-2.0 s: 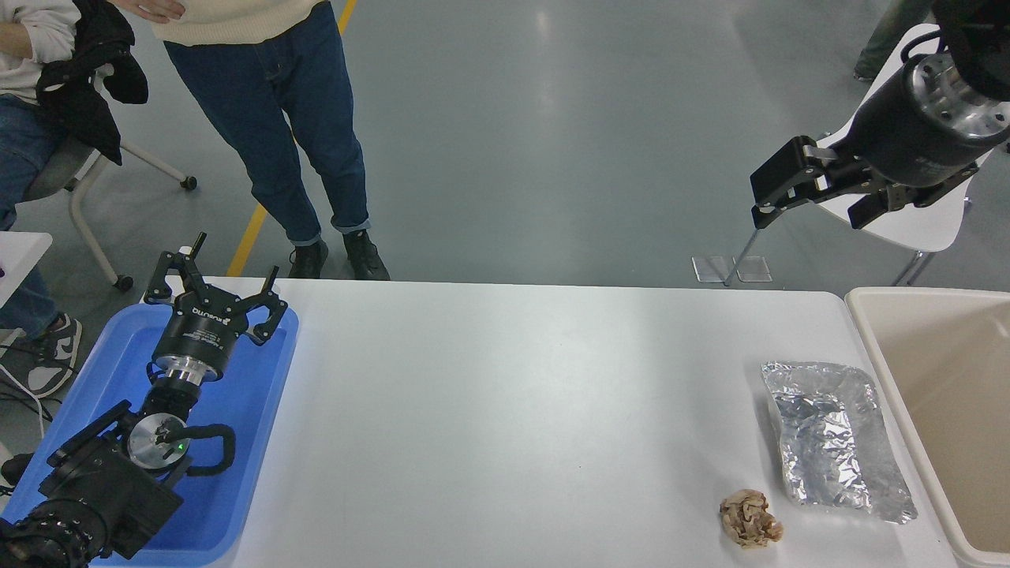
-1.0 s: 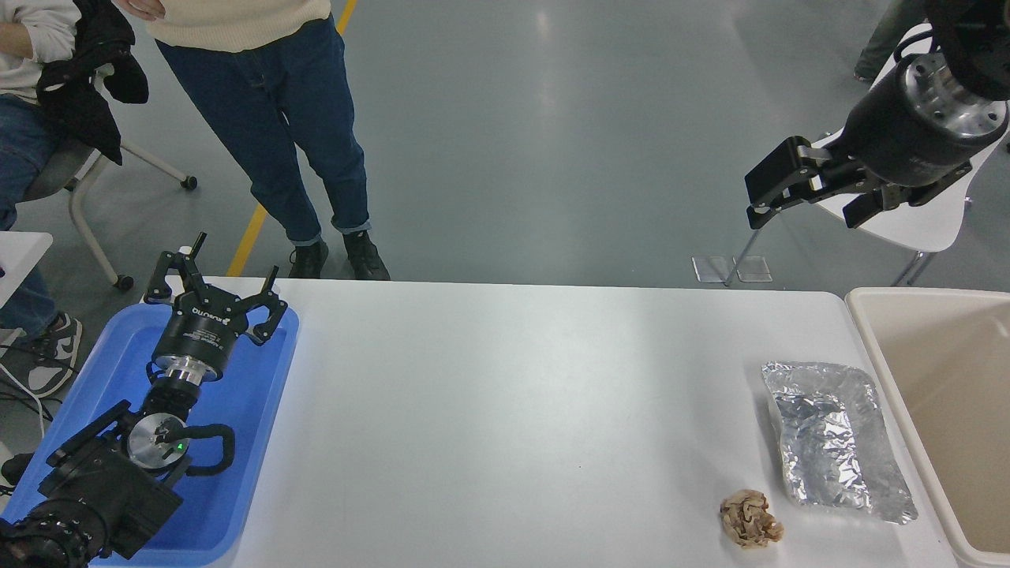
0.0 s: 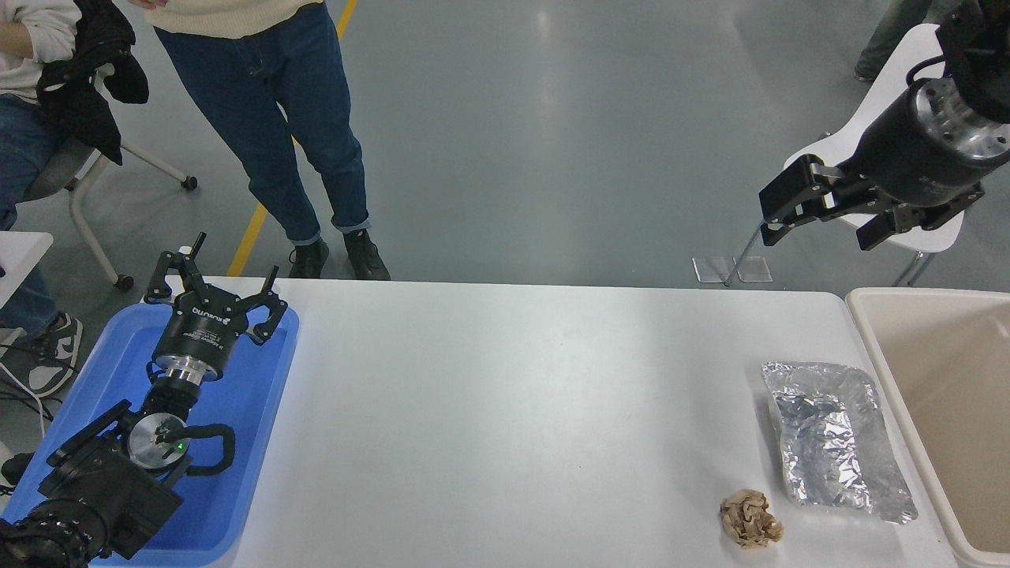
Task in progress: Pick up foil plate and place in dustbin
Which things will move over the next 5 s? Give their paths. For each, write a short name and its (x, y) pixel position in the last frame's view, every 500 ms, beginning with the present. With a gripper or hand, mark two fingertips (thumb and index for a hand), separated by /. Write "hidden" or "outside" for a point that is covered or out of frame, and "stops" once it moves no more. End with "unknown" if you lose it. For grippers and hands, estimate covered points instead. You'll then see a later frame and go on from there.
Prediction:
silver foil plate: (833, 439) (833, 439) (833, 439) (833, 439) (833, 439) (833, 439) (835, 439) (829, 432) (812, 408) (815, 335) (865, 253)
human hand on the left: (151, 0)/(167, 2) outside outside outside (434, 0)/(461, 14) (493, 0)/(523, 6) (525, 0)/(550, 5) (556, 0)/(579, 14) (569, 0)/(592, 14) (564, 0)/(586, 11) (558, 0)/(579, 10)
robot's right gripper: (777, 240)/(866, 243) (815, 278)/(906, 285) (862, 358)/(949, 366) (873, 409)/(950, 411) (859, 439)/(930, 441) (872, 448)/(919, 450) (878, 466)/(878, 466) (876, 467)/(876, 467) (855, 443)/(855, 443) (865, 360)/(865, 360) (937, 270)/(937, 270)

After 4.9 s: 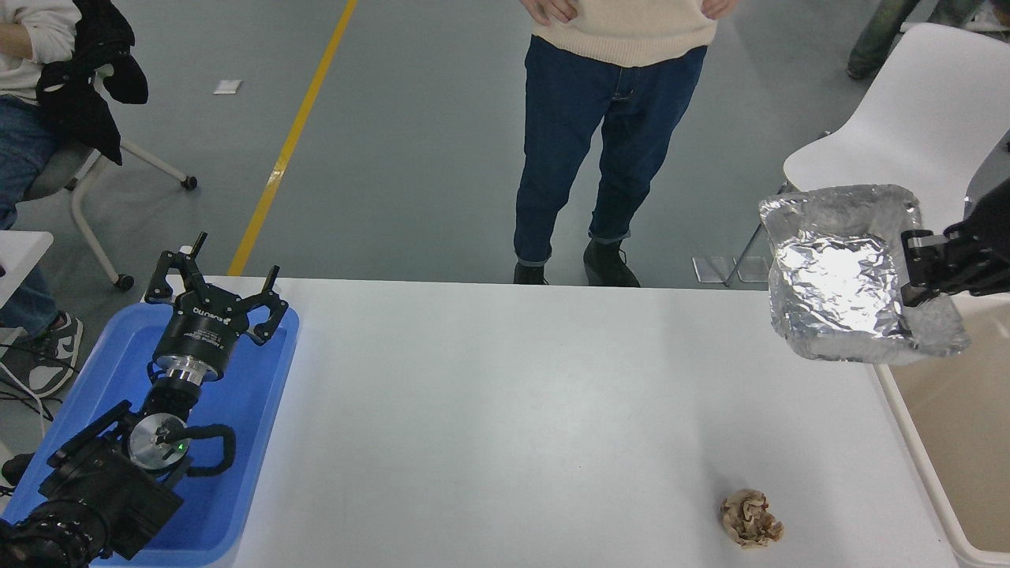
silver foil plate: (855, 275) (902, 164) (1006, 178) (1008, 305) (1008, 378) (1005, 387) (1007, 390) (1000, 401) hidden hidden hidden
robot's right gripper: (927, 286)/(927, 286) (968, 198)/(968, 198) outside outside outside outside outside outside outside (991, 406)/outside (908, 385)/(990, 412)

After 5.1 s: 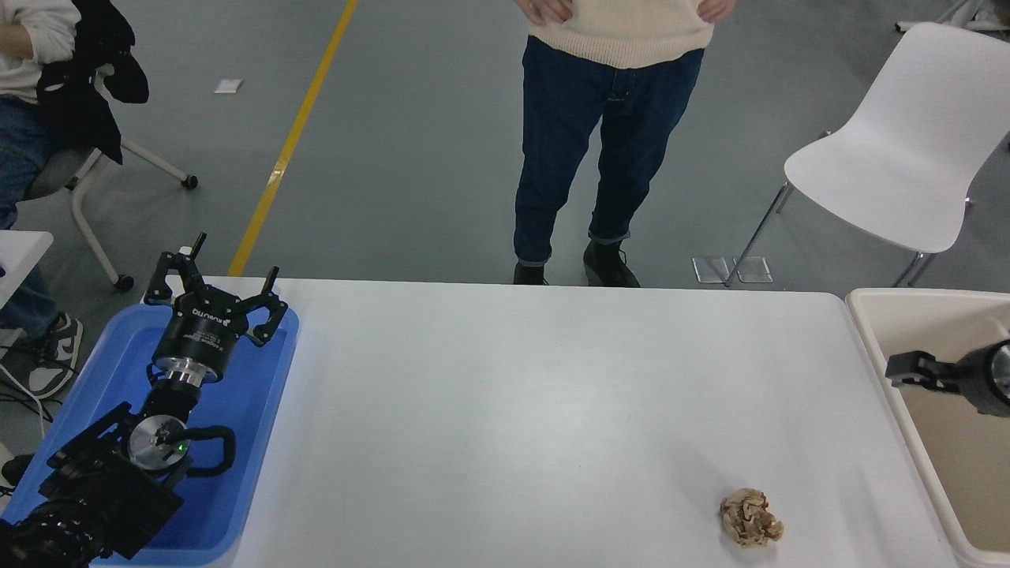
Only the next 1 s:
robot's right gripper: (893, 386)/(974, 410) (822, 386)/(904, 396) (789, 322)/(873, 324)

